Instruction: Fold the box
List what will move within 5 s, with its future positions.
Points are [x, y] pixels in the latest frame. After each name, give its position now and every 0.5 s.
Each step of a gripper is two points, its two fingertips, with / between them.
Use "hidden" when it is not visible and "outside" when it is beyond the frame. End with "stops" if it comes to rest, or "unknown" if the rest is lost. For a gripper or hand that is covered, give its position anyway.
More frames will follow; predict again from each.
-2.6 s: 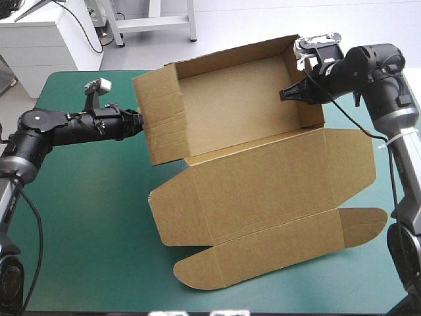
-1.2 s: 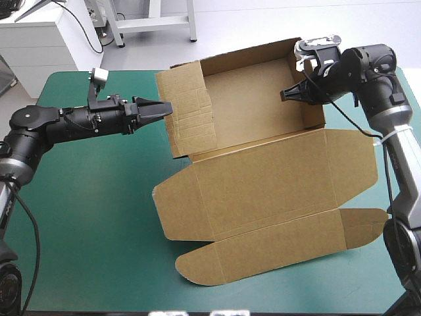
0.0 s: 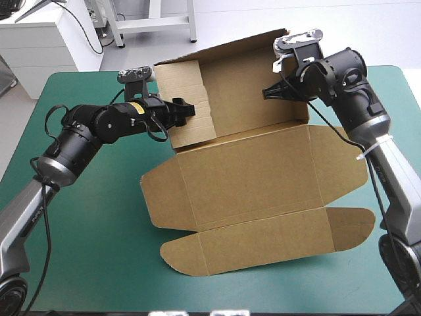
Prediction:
brown cardboard box: [253, 157] [257, 154] [254, 165] [245, 186] [239, 205] [242, 208] [243, 209] [243, 207] stops
left gripper: [184, 109]/[189, 113] [175, 108]/[182, 111] [175, 116]/[181, 118] [179, 129]/[184, 131] [182, 141]/[187, 142] [183, 146]/[190, 147] [175, 143]/[195, 145] [171, 108]/[197, 111] [137, 127]/[168, 131] [124, 174]/[146, 188] [116, 220]/[127, 245]
right gripper: [286, 93]/[292, 92] [289, 90]/[295, 89] [290, 105]/[296, 104] [289, 129]/[295, 129] [289, 151]/[294, 151] [291, 155]/[298, 154] [286, 151]/[306, 149] [285, 117]/[312, 117] [289, 130]/[317, 129] [287, 143]/[313, 142] [285, 152]/[306, 151]

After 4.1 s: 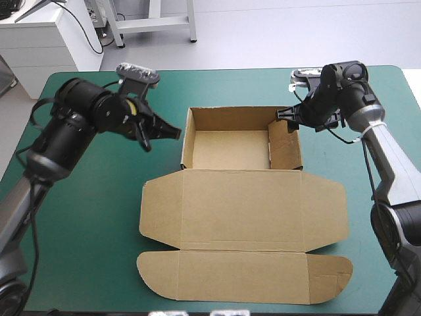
brown cardboard box: [243, 207] [243, 207] [247, 205] [281, 177] [339, 136] [357, 153] [372, 168] stops
left gripper: [130, 131]/[162, 135] [122, 184]/[142, 201] [115, 223]/[126, 249] [111, 233]/[121, 263] [111, 230]/[121, 261] [111, 230]/[121, 261] [111, 230]/[121, 261] [108, 229]/[119, 261] [107, 222]/[119, 256] [96, 222]/[107, 263] [86, 230]/[96, 279]
right gripper: [290, 132]/[318, 131] [286, 145]/[312, 144] [286, 151]/[304, 150] [325, 126]/[330, 125] [388, 87]/[394, 88] outside outside outside [313, 121]/[331, 105] [318, 178]/[332, 147] [333, 243]/[345, 194]

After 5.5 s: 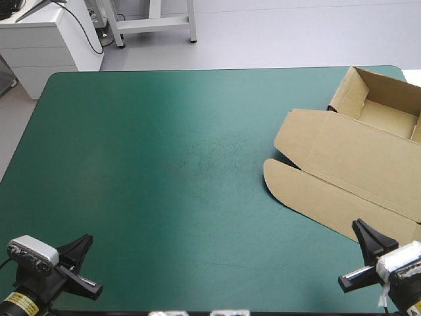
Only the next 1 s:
right gripper: [342, 278]/[355, 222] [345, 287]/[359, 231] [344, 289]/[358, 234]

